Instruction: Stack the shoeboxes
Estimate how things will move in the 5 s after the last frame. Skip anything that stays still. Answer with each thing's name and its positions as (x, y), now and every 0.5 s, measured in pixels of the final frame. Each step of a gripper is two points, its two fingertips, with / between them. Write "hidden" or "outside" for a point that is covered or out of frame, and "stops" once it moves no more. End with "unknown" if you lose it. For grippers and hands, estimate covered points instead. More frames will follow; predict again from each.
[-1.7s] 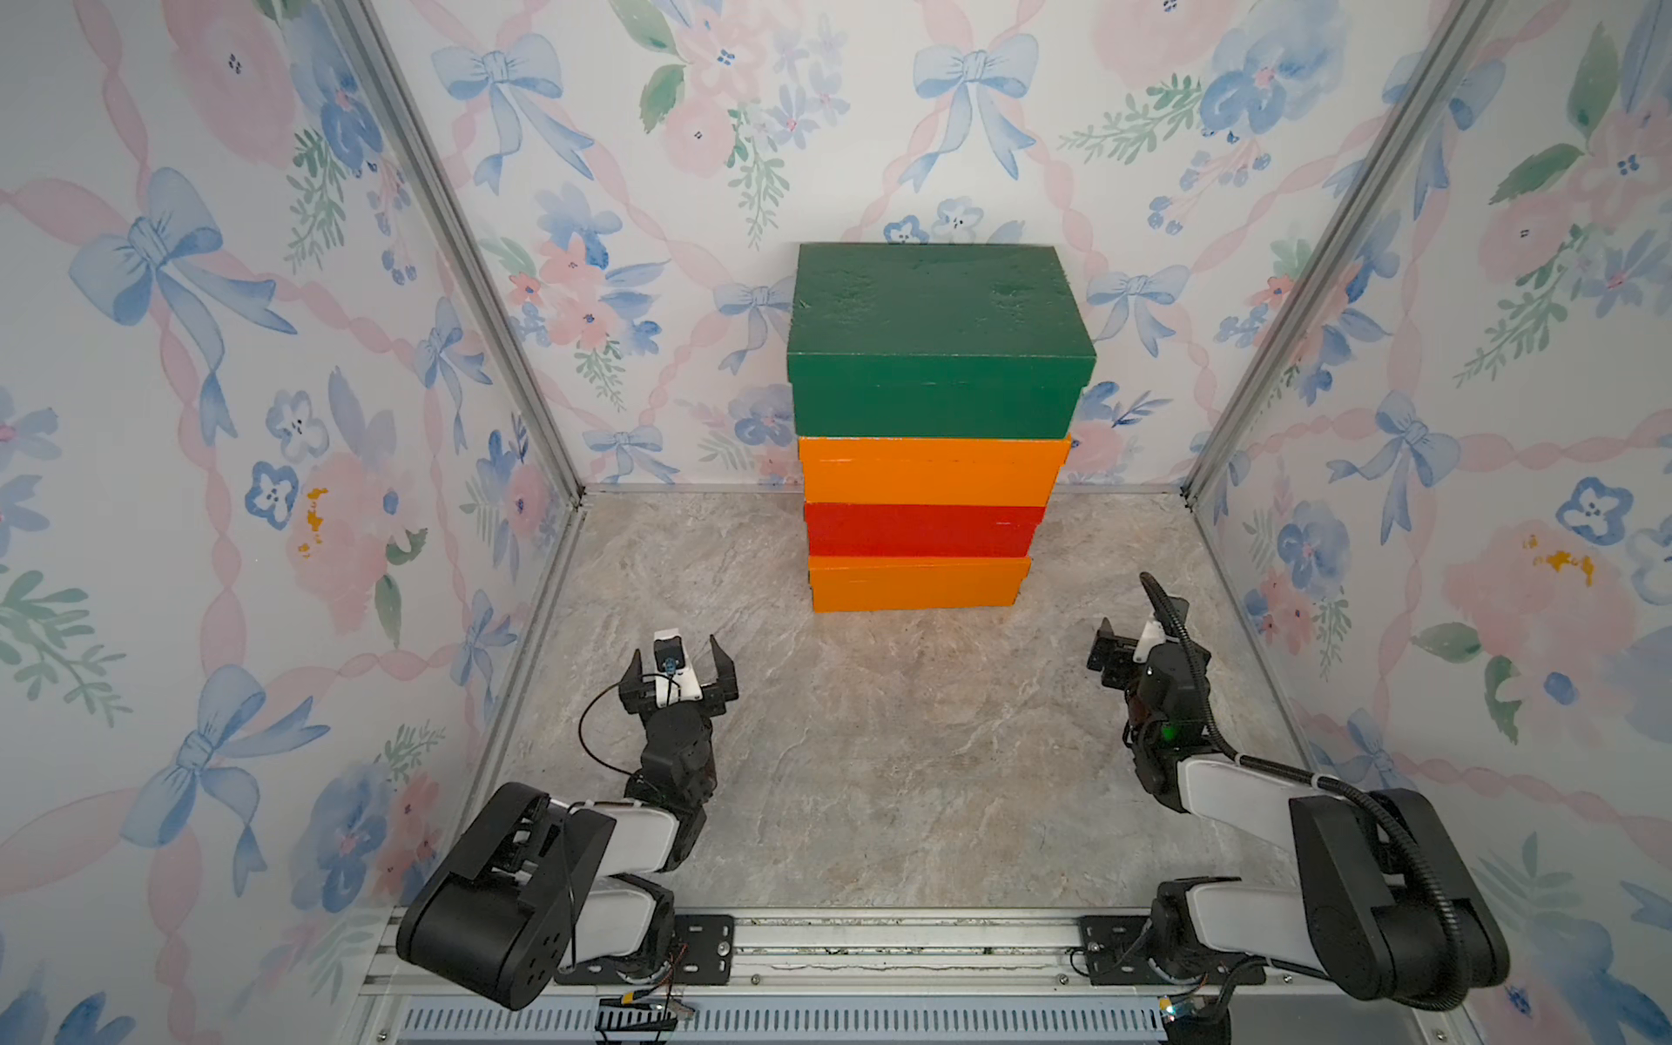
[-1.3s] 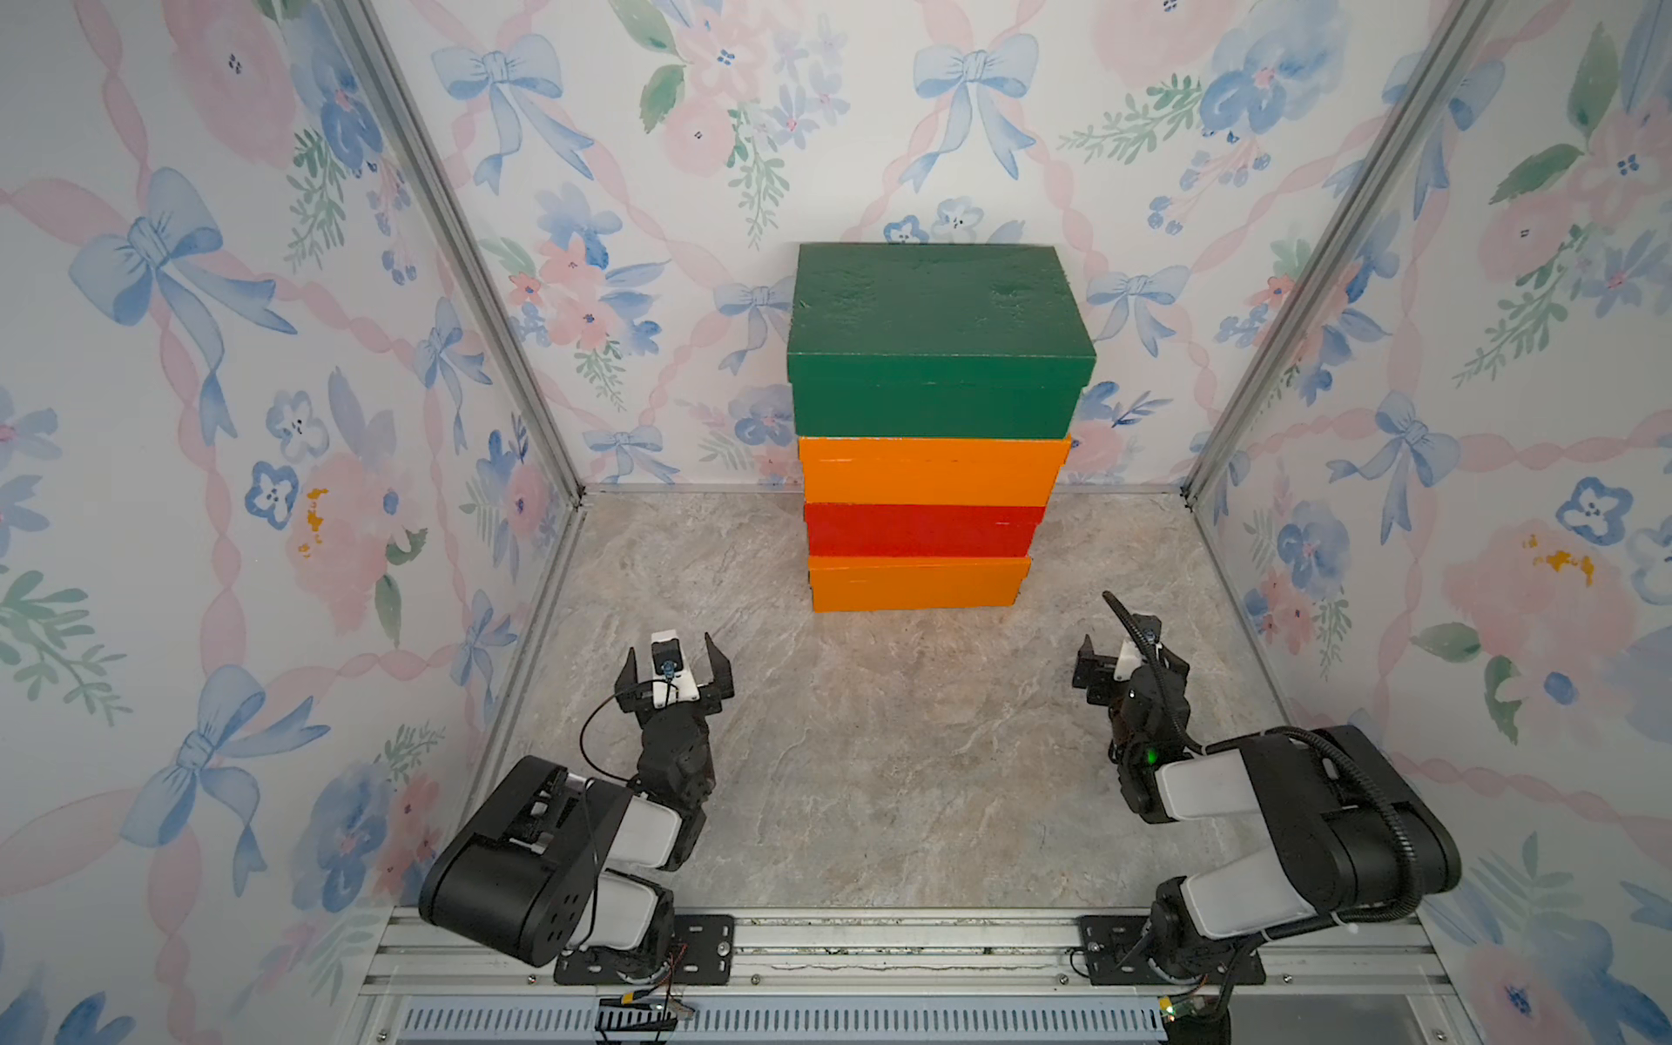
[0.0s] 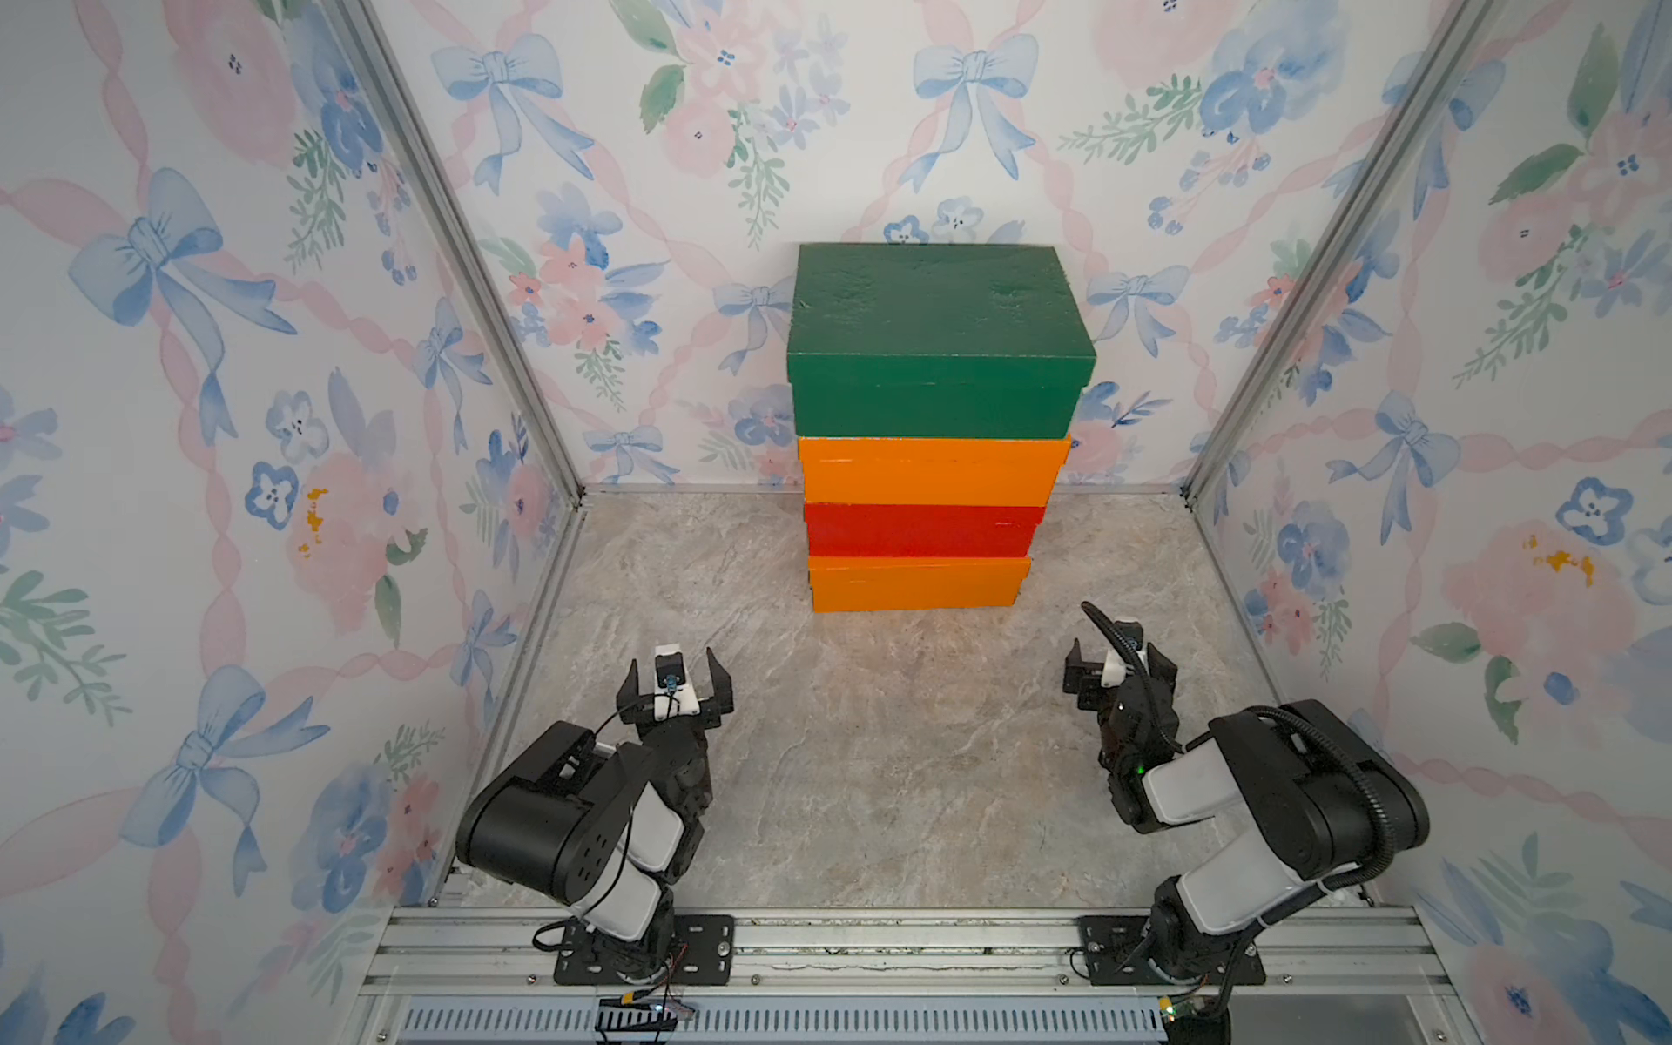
robot's left gripper: (639, 660)/(711, 651) (645, 659)/(716, 653) (648, 661)/(718, 656) (649, 661)/(719, 657) (650, 662)/(719, 658) (650, 662)/(719, 659) (651, 653)/(721, 652) (659, 637)/(728, 640) stops

